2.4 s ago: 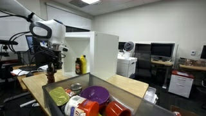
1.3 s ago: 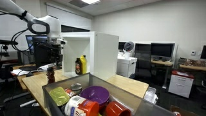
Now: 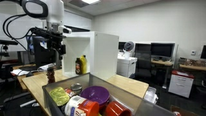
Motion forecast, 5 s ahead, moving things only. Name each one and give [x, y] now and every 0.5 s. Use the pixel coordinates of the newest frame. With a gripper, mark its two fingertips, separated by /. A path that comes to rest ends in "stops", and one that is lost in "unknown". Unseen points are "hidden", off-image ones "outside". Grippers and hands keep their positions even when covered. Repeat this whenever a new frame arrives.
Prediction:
gripper: [60, 60]/[52, 56] [59, 62]/[49, 57] [62, 60]/[50, 55] [61, 60]/[49, 56] [61, 61]/[50, 56] [59, 64]/[48, 60] [59, 66]/[48, 63] [57, 68]/[46, 65] [54, 70]/[44, 66] [55, 71]/[45, 68] [55, 72]/[46, 70]

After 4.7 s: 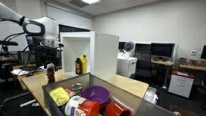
bear-shaped honey bottle: [51, 76] [51, 76] [52, 76] [54, 75] [55, 73] [60, 70] [65, 68] [67, 68] [68, 69] stops
gripper: [55, 71]/[46, 69] [55, 73]/[48, 71] [55, 71]/[51, 70] [55, 71]/[51, 70] [57, 67]/[53, 67] [62, 63]/[57, 64] [66, 62]/[62, 62] [69, 62]/[64, 62] [70, 63]/[65, 63] stops

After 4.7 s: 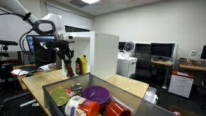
bear-shaped honey bottle: [69, 69] [70, 69] [70, 69] [70, 67] [70, 64] [70, 64] [70, 64] [68, 64] [64, 62] [63, 62] [62, 64]
gripper: [70, 63]/[66, 63] [71, 63]/[66, 63] [71, 63]/[66, 63] [71, 59]/[67, 59] [71, 58]/[67, 59] [71, 58]/[67, 59] [71, 59]/[67, 59] [70, 58]/[65, 59] [66, 56]/[61, 56] [65, 56]/[60, 56] [64, 58]/[60, 58]

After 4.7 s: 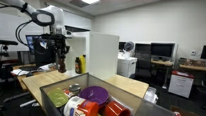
bear-shaped honey bottle: [62, 64] [62, 64] [63, 63] [64, 63] [65, 63] [67, 64] [69, 64] [70, 65] [71, 65] [72, 66] [73, 68]
gripper: [64, 58]/[59, 58] [64, 59]/[59, 58] [63, 58]/[59, 58] [64, 57]/[60, 57] [66, 57]/[61, 57] [68, 58]/[64, 58] [69, 59]/[65, 59] [70, 59]/[66, 59] [71, 59]/[67, 60] [72, 60]/[67, 60] [74, 62]/[69, 63]

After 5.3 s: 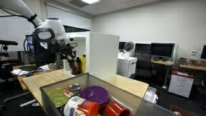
gripper: [74, 62]/[69, 62] [74, 61]/[70, 62] [75, 61]/[70, 62] [75, 61]/[71, 61] [76, 61]/[72, 61] [77, 61]/[73, 61] [77, 61]/[73, 61] [79, 61]/[73, 60] [81, 60]/[72, 59] stops

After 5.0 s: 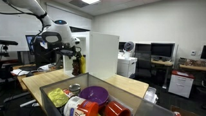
gripper: [79, 60]/[71, 59] [79, 61]/[71, 59] [80, 61]/[72, 60] [80, 62]/[72, 60] [80, 63]/[72, 61] [78, 64]/[70, 61] [78, 64]/[70, 63] [74, 64]/[65, 63] [62, 54]/[53, 53] [51, 52]/[43, 50] [42, 54]/[34, 50]

